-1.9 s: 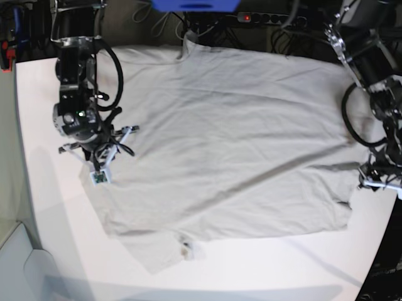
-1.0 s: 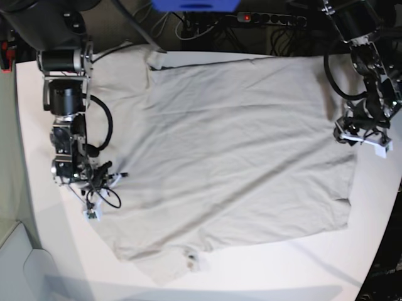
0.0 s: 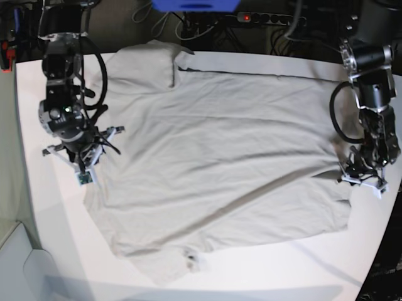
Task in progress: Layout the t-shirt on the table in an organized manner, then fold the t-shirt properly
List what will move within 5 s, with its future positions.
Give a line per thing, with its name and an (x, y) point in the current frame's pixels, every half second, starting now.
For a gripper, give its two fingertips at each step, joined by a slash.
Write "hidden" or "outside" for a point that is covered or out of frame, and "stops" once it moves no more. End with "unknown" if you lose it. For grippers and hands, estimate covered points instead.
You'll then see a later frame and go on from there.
light grey t-shirt: (212, 158) (212, 158) (212, 157) (212, 157) (212, 157) (212, 157) (210, 158) (207, 159) (204, 160) stops
robot's left gripper: (355, 170)/(345, 177) (372, 174)/(363, 182) (346, 116)/(337, 123) (369, 114)/(360, 122) (357, 97)/(349, 105) (363, 83)/(356, 92) (363, 94)/(355, 103) (365, 97)/(357, 106) (366, 119)/(358, 127) (358, 112)/(350, 121) (356, 115)/(349, 124)
robot's right gripper: (97, 162)/(96, 162) (88, 150)/(87, 150) (97, 139)/(97, 139) (98, 124)/(98, 124) (103, 186)/(103, 186) (101, 216)/(101, 216) (94, 201)/(94, 201) (80, 194)/(80, 194) (85, 218)/(84, 218) (101, 212)/(101, 212) (107, 199)/(107, 199)

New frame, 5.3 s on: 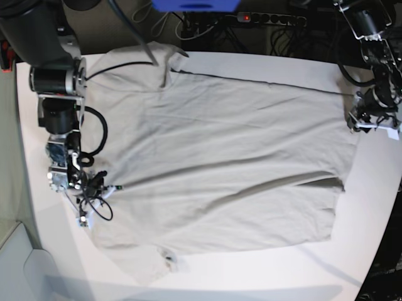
robot's left gripper: (356, 116)/(349, 124) (356, 115)/(348, 123) (352, 101)/(343, 109) (367, 115)/(357, 122) (367, 110)/(357, 118) (369, 102)/(353, 115) (385, 92)/(364, 102) (368, 96)/(346, 104) (359, 84)/(336, 91) (341, 88)/(331, 90) (336, 88)/(335, 88)
robot's right gripper: (102, 195)/(102, 195) (102, 191)/(102, 191) (104, 193)/(104, 193) (103, 196)/(102, 196) (103, 164)/(91, 166) (107, 159)/(96, 160) (89, 159)/(78, 159) (86, 153)/(73, 154) (87, 135)/(74, 137) (73, 132)/(61, 133) (70, 116)/(58, 118)

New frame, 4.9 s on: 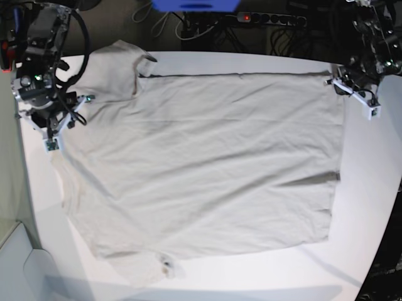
light grey t-shirt: (195, 162) (195, 162) (195, 162) (195, 162) (195, 161) (195, 161) (195, 162) (195, 169) (196, 178) (195, 189) (195, 192)
robot's left gripper: (336, 88)/(335, 88) (336, 90)/(335, 90) (337, 93)/(336, 93) (337, 93)/(336, 93) (337, 93)/(336, 93) (345, 91)/(345, 91) (347, 100)/(346, 100) (356, 112)/(355, 112) (358, 123)/(357, 123) (361, 145)/(360, 145) (363, 157)/(362, 158)
robot's right gripper: (72, 124)/(60, 126) (86, 92)/(73, 94) (98, 68)/(85, 69) (103, 66)/(90, 67) (99, 70)/(96, 70) (97, 67)/(96, 67) (93, 86)/(92, 86) (90, 104)/(89, 104) (87, 126)/(86, 126) (85, 148)/(84, 148) (86, 155)/(85, 155)

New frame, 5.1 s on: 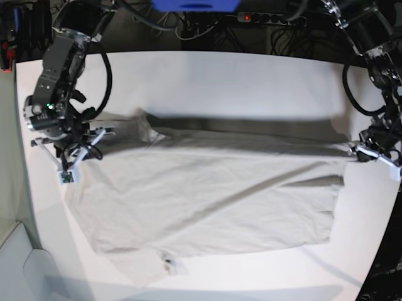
robot's left gripper: (362, 158)/(361, 158) (358, 166)/(358, 166) (355, 158)/(354, 158) (355, 161)/(354, 161) (357, 159)/(354, 160) (365, 156)/(349, 166) (367, 133)/(348, 139) (370, 143)/(352, 149) (362, 142)/(344, 148) (365, 140)/(347, 146) (363, 145)/(347, 151)
robot's right gripper: (87, 155)/(86, 155) (89, 162)/(88, 162) (92, 159)/(91, 159) (96, 159)/(95, 159) (96, 159)/(95, 160) (97, 154)/(96, 154) (100, 151)/(93, 152) (103, 150)/(85, 153) (93, 147)/(75, 150) stops

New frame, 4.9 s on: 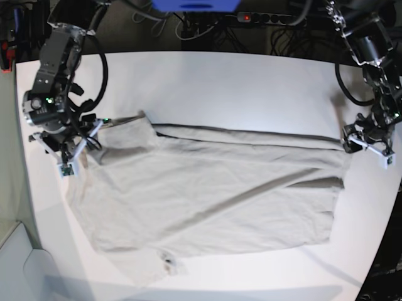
light grey t-shirt: (195, 193) (195, 193) (195, 193) (195, 193) (195, 193) (195, 193) (195, 193) (198, 190) (202, 187) (205, 184) (207, 183)
robot's left gripper: (364, 145)/(346, 151) (358, 147)/(346, 151) (346, 154)/(342, 155) (345, 150)/(344, 150) (346, 148)/(345, 149) (346, 148)/(345, 148) (346, 148)/(345, 148) (352, 146)/(351, 146) (353, 137)/(352, 137) (357, 132)/(356, 132) (357, 129)/(356, 129)
robot's right gripper: (93, 147)/(75, 150) (93, 147)/(75, 150) (93, 147)/(75, 150) (87, 138)/(69, 140) (83, 133)/(63, 134) (80, 127)/(61, 127) (71, 127)/(70, 127) (73, 124)/(72, 124) (61, 133)/(60, 133) (68, 123)/(67, 123) (73, 116)/(60, 118)

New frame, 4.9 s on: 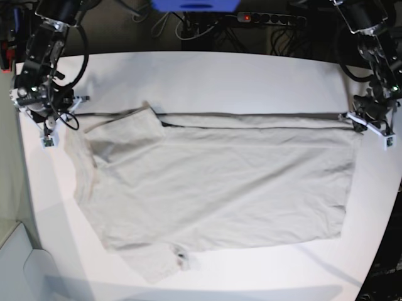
light grey t-shirt: (207, 183) (207, 183) (207, 183) (206, 183) (205, 181) (204, 191) (205, 190) (207, 185) (210, 177) (211, 166) (209, 155)
robot's left gripper: (357, 129)/(356, 129) (357, 129)/(356, 130) (357, 129)/(356, 130) (357, 129)/(356, 130) (363, 138)/(362, 138) (363, 154)/(362, 155) (362, 152)/(361, 152) (377, 140)/(376, 140) (378, 132)/(377, 132) (370, 115)/(369, 115) (369, 110)/(368, 110)
robot's right gripper: (72, 116)/(60, 117) (77, 122)/(64, 124) (84, 123)/(71, 125) (79, 122)/(78, 122) (66, 130)/(64, 131) (68, 160)/(67, 160) (71, 151)/(70, 151) (68, 167)/(66, 167) (72, 144)/(70, 144) (77, 98)/(75, 99) (82, 77)/(81, 78)

